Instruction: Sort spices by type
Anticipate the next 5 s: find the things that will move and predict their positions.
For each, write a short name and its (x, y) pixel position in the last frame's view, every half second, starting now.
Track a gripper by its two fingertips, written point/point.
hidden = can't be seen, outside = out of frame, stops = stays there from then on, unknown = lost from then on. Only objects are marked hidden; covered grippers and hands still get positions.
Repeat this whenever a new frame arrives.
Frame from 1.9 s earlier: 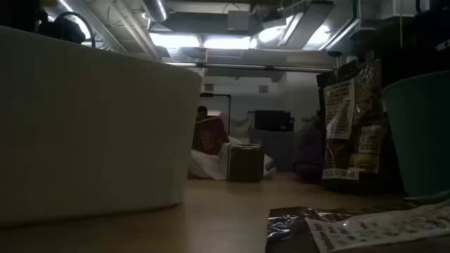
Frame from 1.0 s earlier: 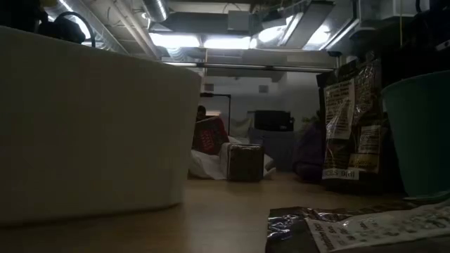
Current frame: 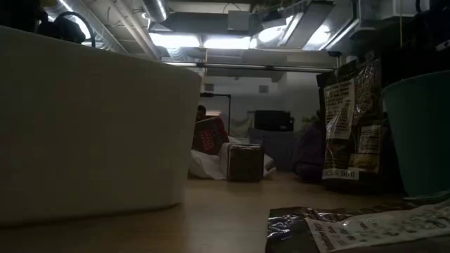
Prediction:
left gripper: (116, 81)/(109, 84) (120, 59)/(117, 70) (121, 51)/(121, 65) (132, 40)/(134, 54) (148, 55)/(145, 64) (156, 80)/(142, 85) (154, 97)/(132, 101) (149, 105)/(126, 109) (148, 116)/(123, 119) (148, 123)/(123, 124) (148, 125)/(123, 127)
right gripper: (369, 81)/(376, 84) (369, 81)/(376, 84) (368, 77)/(375, 81) (358, 64)/(364, 57) (354, 58)/(359, 46) (354, 58)/(359, 46) (354, 59)/(359, 48) (358, 67)/(364, 59) (360, 70)/(366, 63) stops

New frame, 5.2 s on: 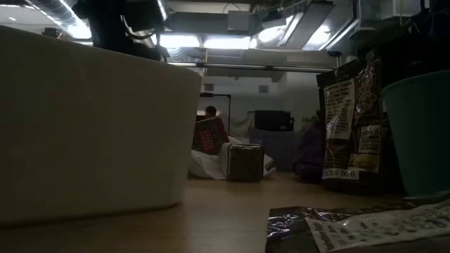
left gripper: (148, 126)/(123, 128) (146, 128)/(128, 129) (146, 116)/(137, 117) (144, 102)/(137, 103) (141, 116)/(130, 117) (137, 130)/(123, 131) (140, 129)/(126, 131) (150, 122)/(136, 124) (162, 110)/(147, 113) (165, 108)/(147, 111) (155, 120)/(137, 123)

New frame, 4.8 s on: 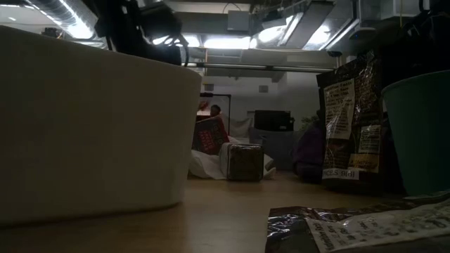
left gripper: (158, 116)/(141, 119) (150, 126)/(133, 128) (144, 135)/(127, 137) (143, 138)/(129, 140) (144, 142)/(136, 143) (158, 130)/(151, 132) (183, 110)/(176, 112) (211, 95)/(203, 99) (210, 123)/(202, 125) (203, 142)/(194, 144) (201, 147)/(189, 148)

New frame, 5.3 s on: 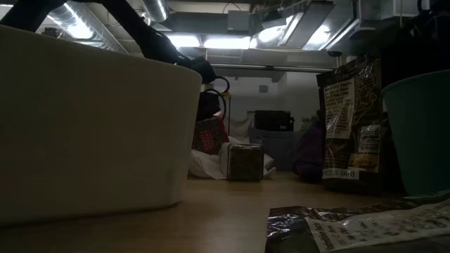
left gripper: (202, 149)/(187, 150) (205, 142)/(188, 143) (203, 120)/(189, 121) (189, 120)/(174, 122) (179, 137)/(162, 138) (176, 148)/(158, 148) (177, 154)/(160, 155) (177, 161)/(165, 162) (174, 162)/(168, 163) (177, 149)/(173, 150) (184, 128)/(179, 129)

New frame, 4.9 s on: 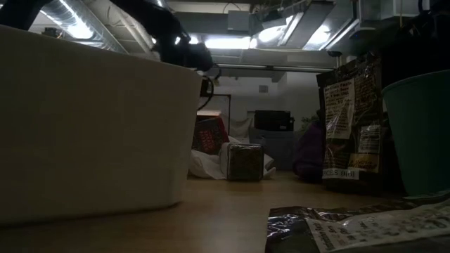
dark foil spice packet: hidden (203, 101) (256, 71) (266, 72) (277, 73) (285, 74) (285, 75) (290, 85) (291, 105) (285, 125) (288, 141)
left gripper: (181, 136)/(176, 136) (203, 99)/(199, 101) (260, 72)/(254, 74) (270, 72)/(264, 74) (279, 72)/(273, 74) (287, 72)/(281, 74) (288, 74)/(283, 77) (288, 83)/(282, 85) (279, 92)/(275, 95) stops
right gripper: (362, 77)/(368, 70) (359, 71)/(364, 60) (352, 54)/(353, 37) (327, 57)/(326, 42) (302, 60)/(300, 46) (282, 62)/(278, 50) (281, 62)/(276, 52) (283, 68)/(279, 63) (286, 92)/(283, 87) (281, 115)/(278, 111) (281, 117)/(278, 113)

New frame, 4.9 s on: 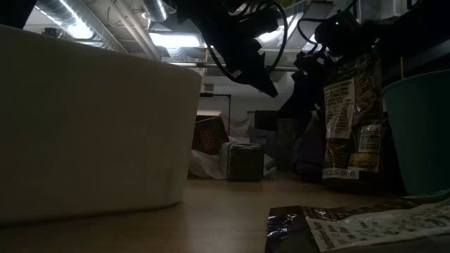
dark spice pouch with white SPICES label: (352, 126) (352, 126) (352, 126) (352, 126) (352, 126) (352, 126) (351, 126) (341, 107) (316, 64) (296, 72) (292, 116)
dark foil spice packet: (288, 141) (283, 146) (277, 153) stops
left gripper: (278, 94)/(274, 97) (276, 88)/(272, 91) (270, 81)/(266, 85) (275, 84)/(267, 88) (298, 83)/(282, 89) (321, 82)/(296, 90) (333, 86)/(314, 95) (327, 82)/(318, 88) (309, 49)/(302, 53) (298, 49)/(293, 52) (297, 89)/(294, 93)
right gripper: (281, 117)/(278, 113) (280, 109)/(276, 105) (283, 91)/(278, 87) (290, 78)/(286, 75) (292, 74)/(288, 72) (294, 71)/(290, 69) (297, 70)/(293, 67) (300, 65)/(296, 62) (307, 53)/(302, 50) (315, 43)/(311, 40) (319, 41)/(315, 39)

